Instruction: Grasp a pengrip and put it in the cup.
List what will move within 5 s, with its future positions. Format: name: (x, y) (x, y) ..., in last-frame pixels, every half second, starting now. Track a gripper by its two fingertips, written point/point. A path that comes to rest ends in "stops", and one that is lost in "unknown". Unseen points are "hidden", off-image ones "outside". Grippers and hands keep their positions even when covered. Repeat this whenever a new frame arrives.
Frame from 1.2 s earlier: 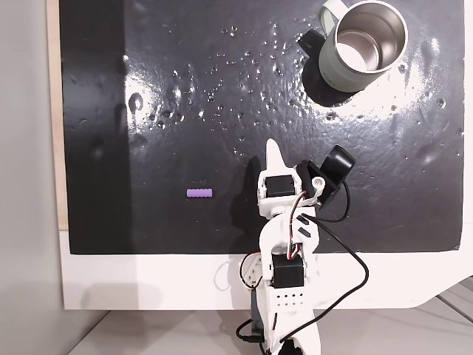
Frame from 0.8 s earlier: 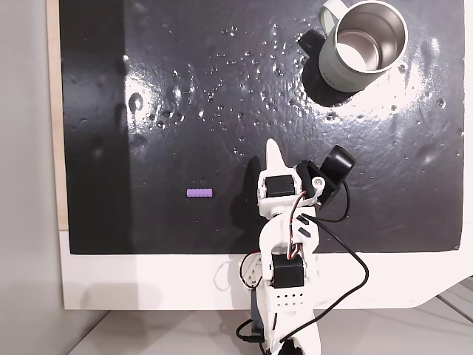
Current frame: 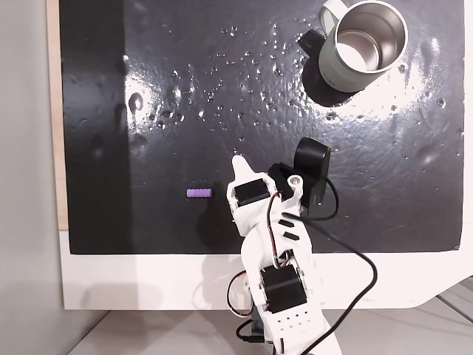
gripper: (242, 157)/(242, 157) (207, 156)/(207, 144) (182, 191)/(180, 152) (189, 211)/(188, 174) (200, 213)/(200, 177) (199, 207)/(199, 172) (203, 207)/(200, 174) (205, 205)/(204, 201) (196, 205)/(196, 204) (170, 192)/(169, 190) (218, 153)/(217, 151)

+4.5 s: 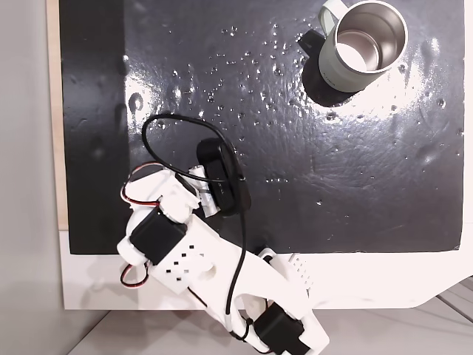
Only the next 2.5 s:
purple pen grip: hidden hidden hidden (358, 66) (357, 55) (356, 45)
gripper: (170, 192)/(169, 190) (218, 153)/(217, 151) (306, 115)/(306, 114) (374, 50)/(375, 48) (398, 11)/(398, 10) (398, 23)/outside

